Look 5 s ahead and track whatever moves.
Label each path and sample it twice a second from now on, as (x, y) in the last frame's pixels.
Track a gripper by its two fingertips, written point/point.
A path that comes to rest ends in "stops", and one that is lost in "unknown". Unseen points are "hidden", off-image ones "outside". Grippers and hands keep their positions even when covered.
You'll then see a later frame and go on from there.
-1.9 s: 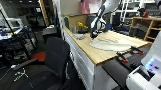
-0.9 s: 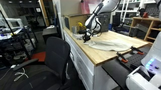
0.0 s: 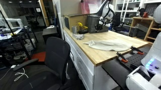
white cloth towel: (110, 45) (110, 45) (110, 45) (110, 45) (110, 45) (110, 45) (109, 45) (107, 44) (106, 43) (105, 42) (106, 41)
gripper: (96, 32)/(96, 32) (108, 35)/(108, 35) (117, 37)/(114, 37) (118, 37)/(112, 36) (119, 40)/(114, 38) (119, 40)/(116, 39) (117, 39)/(117, 39) (113, 38)/(113, 38) (111, 36)/(111, 36) (113, 34)/(113, 34) (114, 35)/(112, 34)

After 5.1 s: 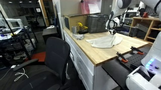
white cloth towel: (106, 41) (106, 41) (106, 41) (106, 41) (106, 41) (106, 41) (106, 41) (106, 41) (105, 41) (108, 41) (110, 42)
gripper: (114, 35)/(111, 34) (114, 36)/(110, 34) (116, 35)/(112, 32) (119, 32)/(115, 29) (120, 35)/(114, 32) (127, 40)/(121, 38) (125, 41)/(119, 39) (123, 41)/(118, 39) (120, 40)/(119, 40) (125, 38)/(125, 38) (132, 37)/(129, 36)

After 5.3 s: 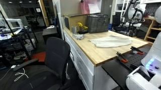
white cloth towel: (111, 42) (111, 42) (111, 42) (111, 42) (111, 42) (111, 42) (110, 42) (110, 43) (109, 44) stops
gripper: (132, 35)/(127, 34) (121, 32)/(114, 30) (110, 35)/(104, 33) (106, 39)/(102, 39) (102, 43)/(102, 43) (102, 46)/(102, 46) (100, 47)/(100, 47) (100, 48)/(100, 48) (101, 50)/(101, 50) (104, 52)/(104, 52) (102, 45)/(102, 45)

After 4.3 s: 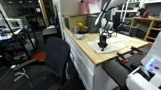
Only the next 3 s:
gripper: (103, 51)/(103, 51) (103, 50)/(103, 50) (103, 38)/(103, 38) (106, 29)/(106, 29) (108, 23)/(107, 23) (111, 19)/(107, 19) (114, 19)/(107, 20)

